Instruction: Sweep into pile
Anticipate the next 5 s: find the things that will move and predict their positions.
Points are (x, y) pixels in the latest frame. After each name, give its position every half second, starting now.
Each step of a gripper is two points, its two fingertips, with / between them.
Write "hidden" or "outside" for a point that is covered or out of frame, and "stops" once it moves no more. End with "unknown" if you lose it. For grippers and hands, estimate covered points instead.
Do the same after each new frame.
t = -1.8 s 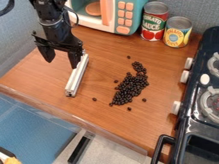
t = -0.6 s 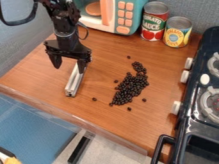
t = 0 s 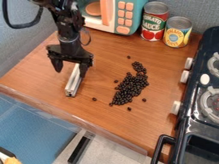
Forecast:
silver metal bar: (77, 74) (75, 74) (72, 74) (75, 79) (77, 84) (83, 89) (93, 90) (105, 86) (115, 83) (117, 80) (118, 78)
dark coffee beans: (132, 86) (132, 86) (132, 86) (132, 86) (132, 86) (132, 86) (132, 86) (133, 86) (135, 86) (137, 85) (138, 85)
black robot gripper: (59, 72)/(82, 77) (66, 77)/(80, 81) (65, 79)/(78, 81) (67, 84)/(81, 86) (70, 89)/(84, 91) (75, 94)/(90, 96) (87, 97)/(101, 96) (99, 93)/(113, 91) (108, 90)/(122, 86) (111, 88)/(125, 84) (113, 86)/(126, 83)

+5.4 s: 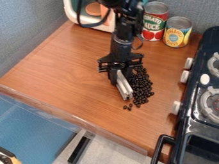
silver metal bar: (119, 76) (108, 63) (100, 68) (106, 90) (113, 96) (116, 102) (109, 113) (111, 113) (127, 94) (133, 86) (132, 84)
dark coffee beans: (139, 85) (139, 85) (139, 85) (139, 85) (139, 85) (139, 85) (139, 85) (139, 85) (141, 84) (145, 82) (145, 81)
black robot gripper: (114, 85)/(127, 81) (101, 73)/(115, 70) (93, 77)/(108, 75) (98, 98)/(114, 96) (107, 104)/(121, 100) (111, 110)/(124, 104) (103, 122)/(117, 117) (105, 122)/(119, 117) (123, 102)/(135, 95) (130, 94)/(141, 87) (129, 92)/(141, 85)

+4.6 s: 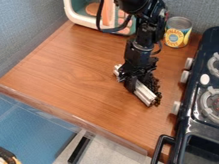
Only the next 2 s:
silver metal bar: (134, 85) (132, 84) (121, 69) (107, 58) (96, 60)
black robot gripper: (131, 92)/(143, 85) (129, 92)/(140, 85) (117, 78)/(130, 72) (102, 66)/(115, 63) (90, 69)/(104, 66)

